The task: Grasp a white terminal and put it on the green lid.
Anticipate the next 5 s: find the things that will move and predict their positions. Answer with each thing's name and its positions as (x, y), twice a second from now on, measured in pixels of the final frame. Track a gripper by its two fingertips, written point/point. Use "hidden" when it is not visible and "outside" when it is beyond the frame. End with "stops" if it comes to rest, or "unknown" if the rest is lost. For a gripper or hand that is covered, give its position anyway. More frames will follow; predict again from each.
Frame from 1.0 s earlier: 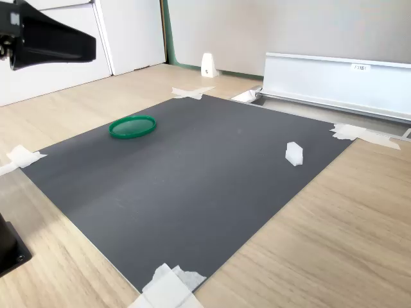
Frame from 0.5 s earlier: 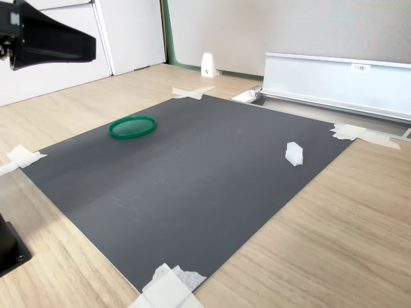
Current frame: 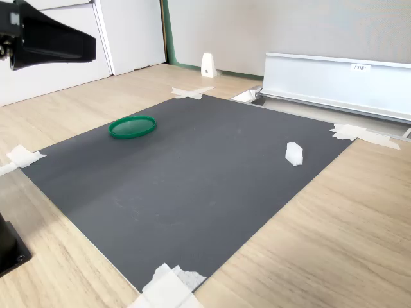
white terminal: (294, 154) (294, 154) (294, 154) (294, 154) (294, 154) (294, 154) (294, 154) (294, 154) (293, 154) (292, 153) (247, 137)
gripper: (90, 45)/(90, 45) (96, 55)/(96, 55) (113, 71)/(113, 71) (147, 5)/(147, 5) (216, 10)/(219, 9) (238, 52)/(294, 44) (255, 76)/(308, 68) (266, 131)/(311, 117) (272, 159)/(314, 149) (279, 161)/(301, 156) (280, 87)/(287, 85)

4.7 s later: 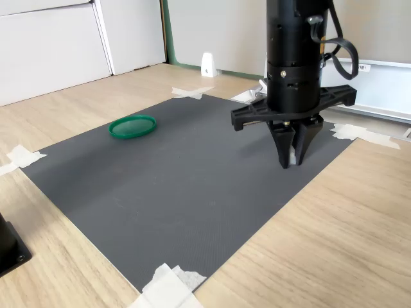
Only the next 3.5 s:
white terminal: (292, 153) (218, 126) (144, 98) (123, 101) (134, 121) stops
gripper: (286, 159)/(294, 157) (226, 35)/(233, 32) (122, 70)/(129, 69) (121, 113)/(127, 112) (129, 124)/(138, 121) (112, 90)/(147, 78) outside outside

